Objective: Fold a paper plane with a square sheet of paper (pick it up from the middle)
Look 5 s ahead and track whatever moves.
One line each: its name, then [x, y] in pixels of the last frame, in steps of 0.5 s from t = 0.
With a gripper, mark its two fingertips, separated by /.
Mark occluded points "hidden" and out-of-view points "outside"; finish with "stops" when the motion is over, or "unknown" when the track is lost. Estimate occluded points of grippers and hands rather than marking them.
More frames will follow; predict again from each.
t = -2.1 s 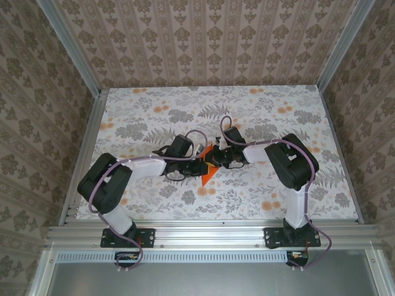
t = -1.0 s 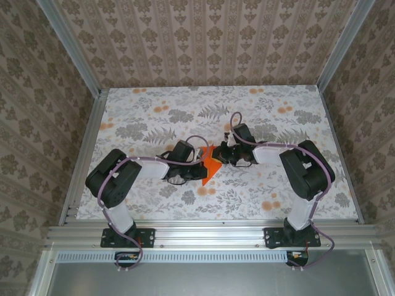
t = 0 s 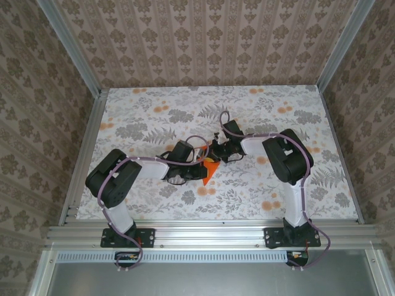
robot's left gripper: [207, 176]/[207, 176] [206, 175]/[207, 175] [207, 177]/[207, 177] [202, 181]/[204, 181] [200, 165]/[202, 164] [203, 169]/[204, 169] [201, 173]/[201, 173] [203, 174]/[203, 174] [204, 175]/[204, 175] [204, 175]/[204, 175] [201, 168]/[202, 168]
robot's right gripper: [204, 157]/[204, 158] [203, 149]/[204, 149] [207, 134]/[208, 135] [220, 127]/[222, 129] [225, 166]/[228, 168] [217, 169]/[222, 172] [216, 171]/[222, 174] [214, 169]/[219, 172] [211, 166]/[215, 169] [208, 166]/[211, 168] [211, 168]/[211, 168]

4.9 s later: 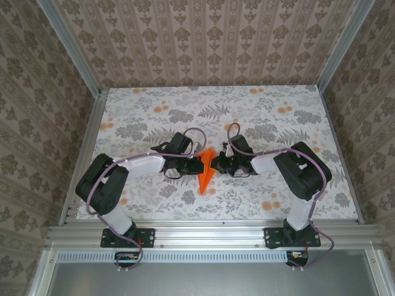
orange folded paper: [207, 169] [217, 162] [225, 169] [212, 174] [207, 176] [207, 176] [211, 175] [216, 173] [213, 172] [202, 175] [199, 175]
robot's left gripper: [203, 171]/[203, 171] [192, 157]/[195, 156] [186, 159]/[189, 159] [161, 170]/[164, 168] [160, 169]/[164, 166] [161, 169]/[165, 167] [162, 170]/[166, 168] [162, 170]/[166, 167] [157, 170]/[162, 167] stops
robot's right gripper: [209, 167]/[210, 167] [222, 159]/[222, 159] [228, 163]/[230, 163] [207, 171]/[209, 170] [206, 175]/[219, 170] [203, 181]/[217, 175] [208, 180]/[213, 178] [220, 171]/[222, 171] [213, 173]/[217, 171] [196, 182]/[207, 177] [193, 176]/[204, 173]

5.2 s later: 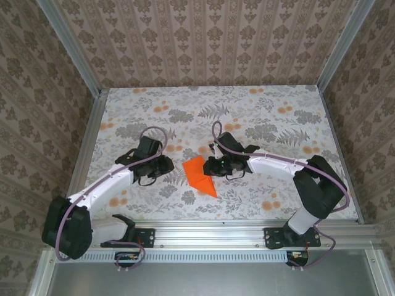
orange folded paper: [199, 175] [201, 175] [203, 175] [203, 175] [208, 174] [211, 174] [211, 174] [212, 173] stops
robot's left gripper: [166, 168]/[170, 166] [177, 171]/[181, 169] [181, 173]/[190, 170] [189, 182]/[198, 178] [195, 177]/[197, 175] [194, 178]/[196, 177] [194, 178]/[197, 177] [194, 177]/[199, 175] [200, 177]/[208, 174] [205, 176]/[209, 174] [207, 172]/[208, 172]
robot's right gripper: [204, 173]/[206, 173] [205, 174]/[206, 174] [208, 175]/[209, 175] [208, 174]/[209, 175] [208, 174]/[210, 175] [218, 163]/[222, 165] [219, 175]/[221, 175] stops

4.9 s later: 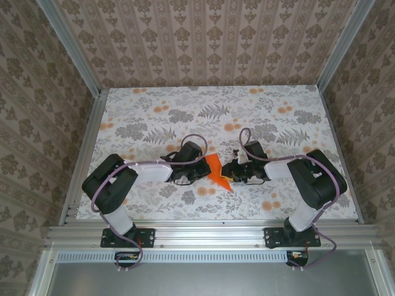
robot's left gripper: [208, 172]/[209, 172] [207, 167]/[207, 167] [207, 167]/[207, 167] [207, 166]/[207, 166] [207, 167]/[207, 167] [204, 168]/[208, 166] [192, 163]/[201, 159] [197, 167]/[201, 165] [205, 166]/[209, 164] stops
robot's right gripper: [220, 175]/[222, 176] [224, 168]/[230, 168] [215, 181]/[221, 175] [212, 185]/[218, 177] [215, 179]/[217, 176] [215, 178]/[215, 178] [212, 181]/[212, 181] [211, 178]/[211, 178] [212, 178]/[212, 178] [212, 178]/[215, 179] [214, 180]/[215, 180]

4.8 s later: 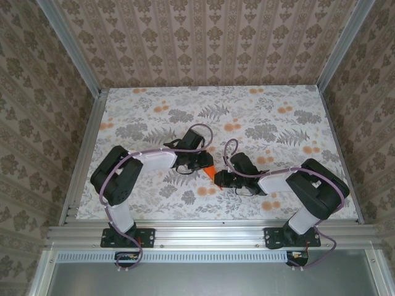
robot's right gripper: [214, 179]/[215, 180] [215, 180]/[215, 180] [214, 179]/[214, 179] [214, 179]/[214, 179] [216, 178]/[218, 179] [218, 180]/[218, 180] [219, 183]/[219, 183] [219, 183]/[219, 183] [220, 183]/[222, 184] [219, 176]/[219, 176] [215, 179]/[216, 179]

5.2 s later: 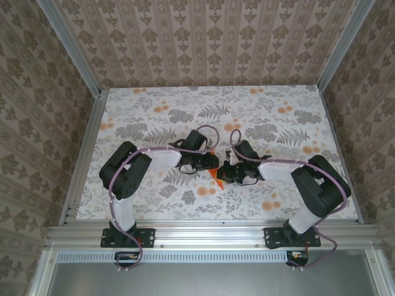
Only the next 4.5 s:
robot's right gripper: [216, 178]/[216, 178] [215, 180]/[215, 180] [218, 182]/[218, 182] [214, 178]/[214, 178] [217, 184]/[218, 184] [220, 189]/[220, 189] [219, 190]/[220, 190] [223, 193]/[223, 193] [214, 178]/[215, 178] [216, 183]/[216, 183]

